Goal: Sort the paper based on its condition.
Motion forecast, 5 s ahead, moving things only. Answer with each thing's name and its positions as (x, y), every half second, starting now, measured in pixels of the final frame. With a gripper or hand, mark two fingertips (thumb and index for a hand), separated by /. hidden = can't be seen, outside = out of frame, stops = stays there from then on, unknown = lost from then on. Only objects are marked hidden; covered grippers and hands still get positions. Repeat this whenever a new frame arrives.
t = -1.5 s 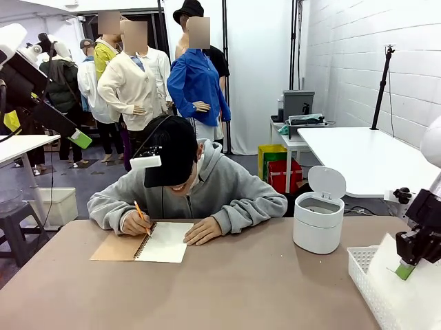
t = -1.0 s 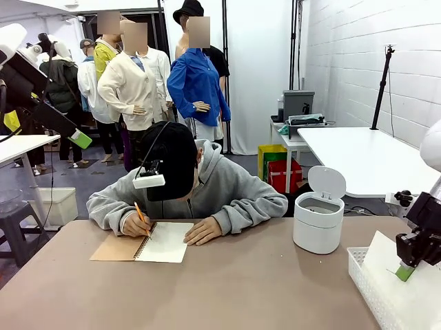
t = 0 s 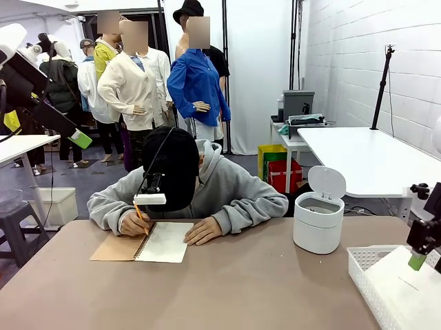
flat white paper sheet: (412, 292) (412, 299) (412, 305) stops
orange pencil: (141, 219) (150, 222) (159, 224) (156, 223) (160, 221) (154, 223) (152, 221) (156, 223) (152, 219) (156, 221) (133, 231)
hand on the left: (148, 221)/(147, 228) (157, 224)/(157, 230) (166, 226)/(167, 233) (163, 226)/(163, 233) (167, 223)/(168, 230) (161, 226)/(162, 233) (158, 224)/(157, 231) (163, 225)/(164, 232) (160, 221)/(160, 228) (163, 223)/(164, 230) (141, 233)/(140, 241)
hand on the right: (186, 234)/(184, 241) (186, 234)/(184, 241) (186, 234)/(184, 241) (186, 234)/(184, 241) (186, 234)/(184, 241) (186, 234)/(184, 241) (186, 234)/(184, 241) (186, 234)/(184, 241) (186, 234)/(184, 241) (186, 234)/(184, 241) (173, 236)/(170, 248)
robot's right gripper: outside/(416, 269) outside/(416, 234) outside/(413, 214) outside/(412, 217) (369, 191)/(350, 197) (326, 148)/(309, 150) (294, 121)/(275, 122) (285, 120)/(266, 124) stops

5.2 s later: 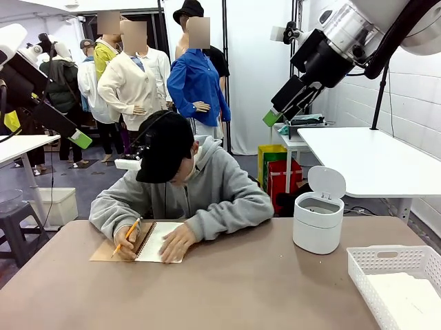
white notebook page: (165, 242) (165, 241) (166, 238) (168, 233) (170, 227) (171, 223) (170, 222) (158, 222) (167, 216) (189, 209) (212, 201)
orange pencil: (125, 238) (123, 237) (123, 238) (124, 239) (125, 239) (130, 233) (136, 224) (124, 222) (120, 217) stops
hand on the left: (134, 238)/(132, 247) (131, 238)/(129, 247) (131, 240)/(129, 248) (133, 241)/(130, 250) (134, 241)/(131, 250) (137, 232)/(138, 243) (146, 224)/(150, 232) (135, 220)/(137, 229) (130, 213)/(125, 218) stops
hand on the right: (164, 238)/(160, 253) (155, 243)/(151, 256) (156, 242)/(153, 250) (172, 236)/(169, 241) (184, 230)/(180, 235) (191, 223)/(184, 228) (191, 221)/(182, 228) (183, 212)/(175, 225) (192, 216)/(184, 226) (205, 210)/(202, 219) (218, 202)/(221, 210)

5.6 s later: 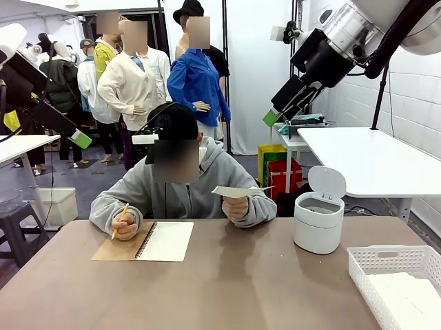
white notebook page: (240, 191) (242, 192) (244, 193) (244, 193) (244, 193) (244, 193) (245, 193) (245, 192) (245, 192) (245, 190) (251, 192)
orange pencil: (120, 222) (122, 222) (124, 223) (126, 222) (127, 222) (127, 222) (127, 222) (127, 222) (127, 222) (127, 222) (140, 223)
hand on the left: (127, 218)/(124, 224) (128, 220)/(128, 228) (129, 222)/(132, 231) (130, 222)/(134, 230) (130, 221)/(134, 230) (130, 221)/(134, 230) (130, 221)/(134, 230) (130, 221)/(134, 230) (130, 221)/(134, 230) (130, 221)/(134, 230) (145, 222)/(148, 230)
hand on the right: (234, 192)/(244, 198) (234, 193)/(245, 199) (235, 194)/(246, 199) (235, 194)/(246, 199) (235, 194)/(246, 199) (235, 194)/(246, 199) (235, 194)/(246, 199) (235, 193)/(247, 199) (235, 193)/(247, 199) (235, 193)/(247, 199) (214, 205)/(210, 212)
robot's right gripper: (286, 119)/(267, 123) (283, 131)/(264, 125) (283, 151)/(261, 133) (284, 169)/(262, 145) (287, 170)/(265, 146) (283, 189)/(264, 162) (274, 203)/(257, 175) (262, 207)/(249, 177) (256, 200)/(249, 185) (252, 194)/(252, 193) (253, 190)/(253, 190)

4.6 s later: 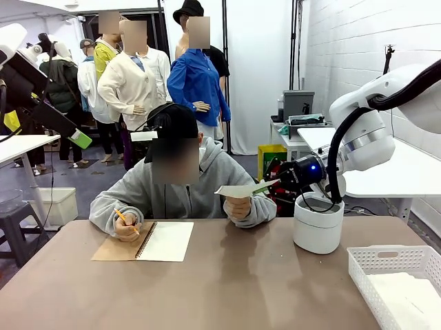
white notebook page: (245, 189) (253, 193) (294, 196) (334, 203) (379, 228) (409, 250) (410, 257) (411, 272) (409, 283) (404, 285) (410, 290)
orange pencil: (127, 222) (143, 223) (154, 224) (161, 223) (163, 223) (160, 225) (155, 225) (153, 224) (155, 224) stops
hand on the left: (130, 221)/(134, 230) (149, 223)/(151, 230) (159, 225)/(161, 232) (167, 224)/(168, 230) (168, 224)/(170, 230) (165, 226)/(166, 232) (160, 227)/(160, 233) (158, 226)/(157, 233) (160, 226)/(161, 233) (160, 223)/(159, 230) (163, 224)/(164, 230)
hand on the right: (235, 192)/(247, 199) (209, 208)/(201, 216) (192, 227)/(187, 234) (185, 234)/(182, 241) stops
robot's right gripper: (252, 194)/(252, 193) (254, 187)/(254, 187) (281, 178)/(281, 177) (331, 187)/(331, 187) (381, 212)/(381, 212) (406, 239)/(406, 239) (406, 238)/(406, 238) (407, 260)/(407, 260) (405, 276)/(405, 276) (414, 286)/(405, 283) (439, 275)/(407, 267)

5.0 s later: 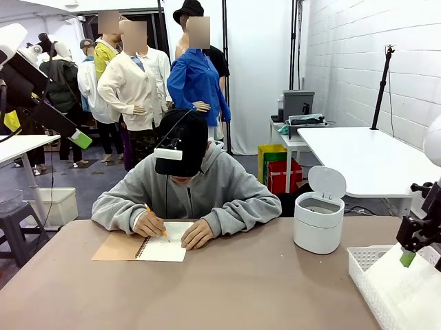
white notebook page: (410, 290) (411, 305) stops
orange pencil: (157, 223) (154, 222) (155, 222) (155, 221) (154, 219) (153, 221) (153, 220) (154, 219) (145, 220) (127, 227) (126, 238)
hand on the left: (163, 224)/(164, 230) (161, 223)/(161, 230) (161, 222)/(162, 229) (161, 222)/(162, 229) (160, 220)/(161, 226) (158, 222)/(160, 229) (159, 220)/(160, 227) (159, 219)/(162, 226) (150, 220)/(152, 227) (131, 227)/(131, 236) (131, 236)/(131, 247)
hand on the right: (185, 234)/(181, 241) (185, 234)/(181, 241) (185, 234)/(181, 241) (185, 234)/(181, 241) (185, 234)/(181, 241) (185, 234)/(181, 241) (185, 234)/(181, 241) (185, 234)/(181, 241) (184, 234)/(180, 241) (178, 237)/(173, 245) (157, 246)/(151, 261)
robot's right gripper: (439, 275)/(407, 267) outside/(417, 252) outside/(412, 242) outside/(413, 242) (425, 229)/(386, 239) (354, 207)/(328, 224) (304, 178)/(282, 190) (279, 145)/(256, 154) (268, 131)/(244, 137) (266, 129)/(242, 135) (266, 128)/(242, 134)

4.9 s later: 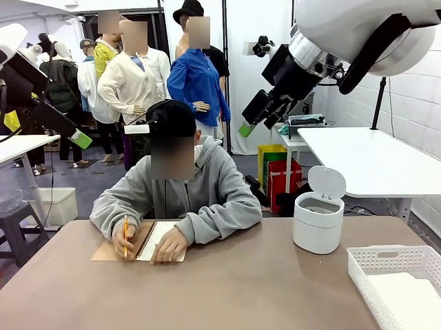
white notebook page: (166, 241) (166, 239) (167, 238) (169, 230) (172, 226) (183, 223) (180, 226) (166, 207) (167, 206) (172, 202) (178, 196)
orange pencil: (125, 238) (126, 237) (127, 237) (130, 239) (130, 239) (130, 239) (131, 234) (143, 221) (156, 210) (163, 202) (167, 194)
hand on the left: (131, 236)/(131, 247) (131, 235)/(132, 246) (132, 235)/(133, 246) (135, 237)/(136, 248) (135, 238)/(136, 248) (136, 237)/(137, 248) (137, 232)/(140, 243) (146, 218)/(156, 222) (156, 207)/(170, 209) (163, 196)/(173, 200) (170, 184)/(174, 191)
hand on the right: (157, 246)/(152, 263) (156, 246)/(151, 256) (156, 241)/(151, 251) (167, 228)/(163, 234) (185, 231)/(179, 236) (199, 224)/(189, 231) (197, 226)/(188, 233) (177, 213)/(172, 222) (171, 203)/(172, 200) (173, 198)/(172, 197) (177, 193)/(171, 198)

